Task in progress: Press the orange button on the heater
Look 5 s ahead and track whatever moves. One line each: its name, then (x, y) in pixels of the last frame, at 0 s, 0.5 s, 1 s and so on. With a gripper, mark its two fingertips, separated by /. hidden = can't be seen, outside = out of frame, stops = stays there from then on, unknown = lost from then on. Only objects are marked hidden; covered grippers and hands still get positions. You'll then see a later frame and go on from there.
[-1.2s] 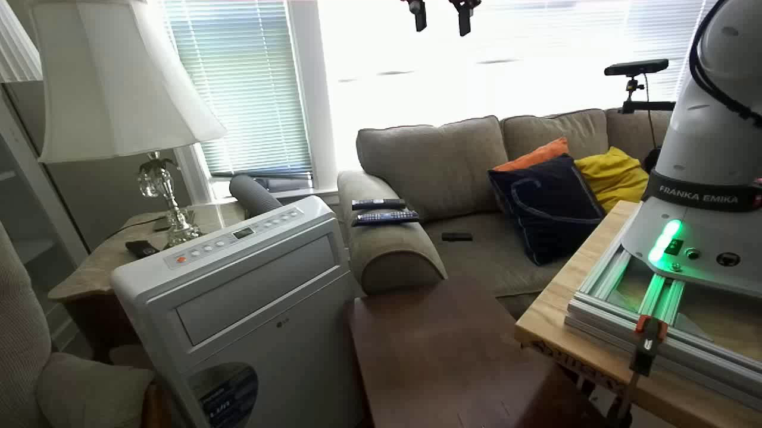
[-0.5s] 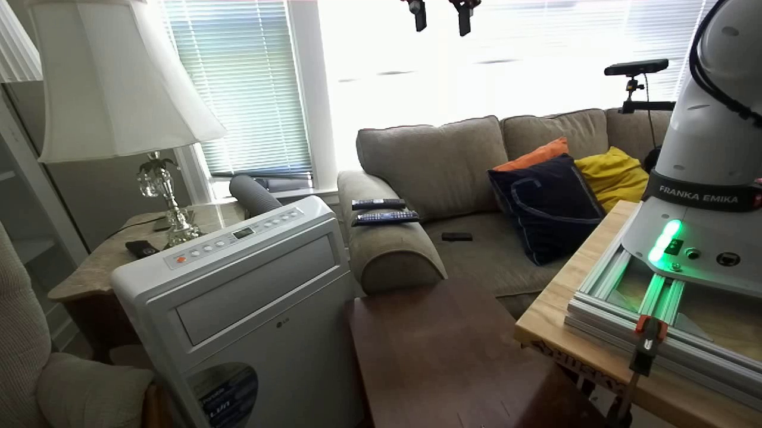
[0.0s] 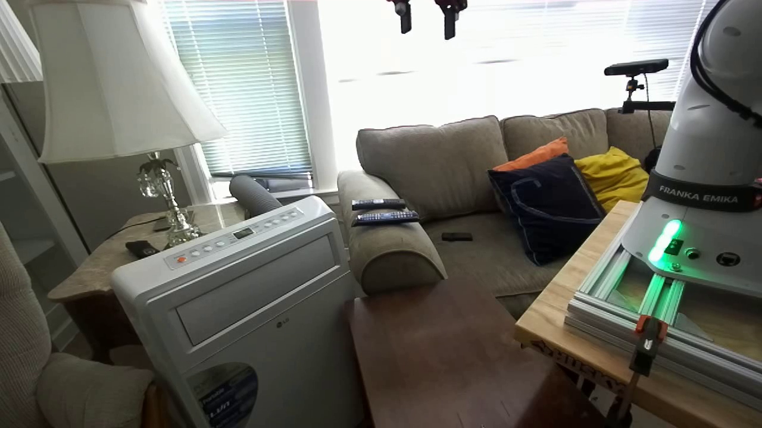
gripper: (449, 38)/(409, 33) (379, 70)/(342, 62) (302, 82)/(272, 82) (236, 98)/(200, 97) (209, 130)/(185, 133) (189, 162)/(184, 164) (190, 166)/(190, 166) (207, 205)/(206, 205) (195, 226)/(195, 226) (180, 238)/(179, 238) (170, 243)/(170, 243)

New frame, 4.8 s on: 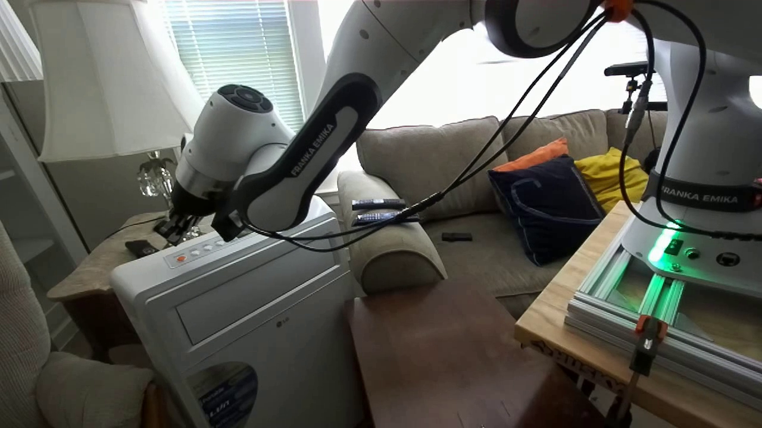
gripper: (173, 242)/(173, 242) (170, 248)/(170, 248) (170, 254)/(170, 254) (170, 256)/(170, 256) (172, 255)/(172, 255) (173, 254)/(173, 255) (159, 214)/(158, 214) (208, 132)/(208, 132) (269, 68)/(256, 70) (339, 31)/(310, 31) (407, 14)/(379, 11)

